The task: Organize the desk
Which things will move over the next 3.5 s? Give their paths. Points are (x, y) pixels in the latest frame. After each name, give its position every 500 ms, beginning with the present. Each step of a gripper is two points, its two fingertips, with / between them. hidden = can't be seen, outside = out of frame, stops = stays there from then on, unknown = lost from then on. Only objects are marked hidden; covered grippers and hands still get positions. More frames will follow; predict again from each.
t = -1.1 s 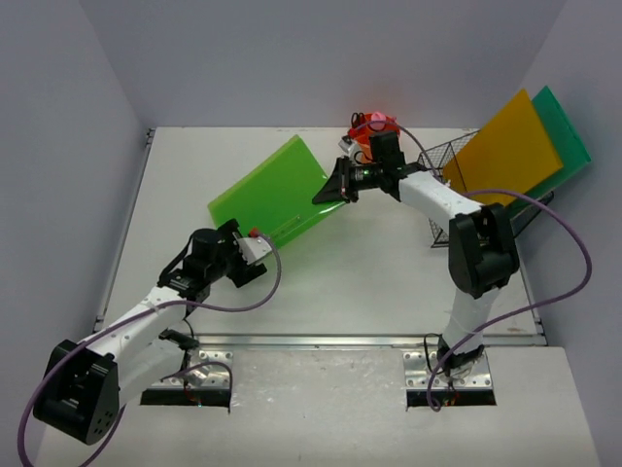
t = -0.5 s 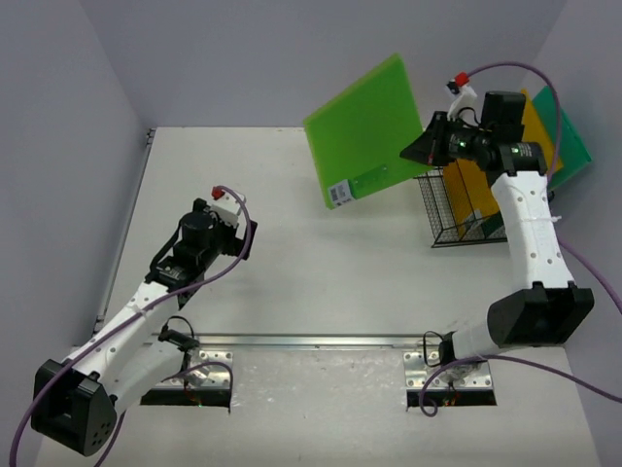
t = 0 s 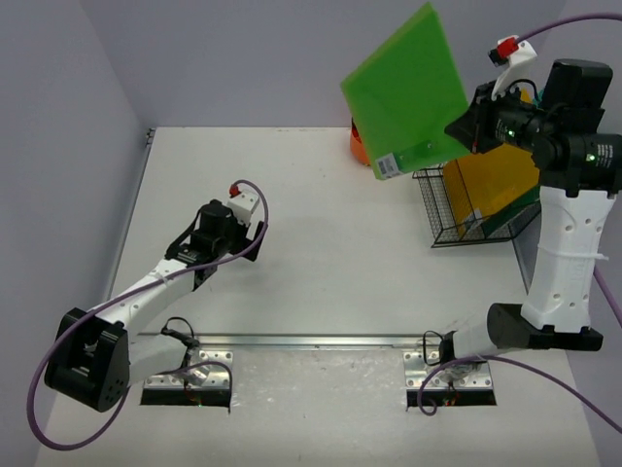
light green folder: (406, 100) (451, 138) (470, 155) (470, 161) (473, 165) stops
robot's left gripper: (228, 225)/(257, 241) (235, 222)/(264, 239) (236, 224)/(264, 240) (236, 227)/(264, 243) (235, 229)/(263, 246) (237, 229)/(264, 245) (241, 211)/(271, 223) (217, 205)/(246, 205)
robot's right gripper: (448, 127)/(448, 127) (484, 150)/(484, 150) (497, 159)/(497, 159) (495, 162)/(495, 162) (474, 167)/(506, 165) (497, 147)/(542, 143) (430, 122)/(466, 110) (343, 195)/(366, 187)

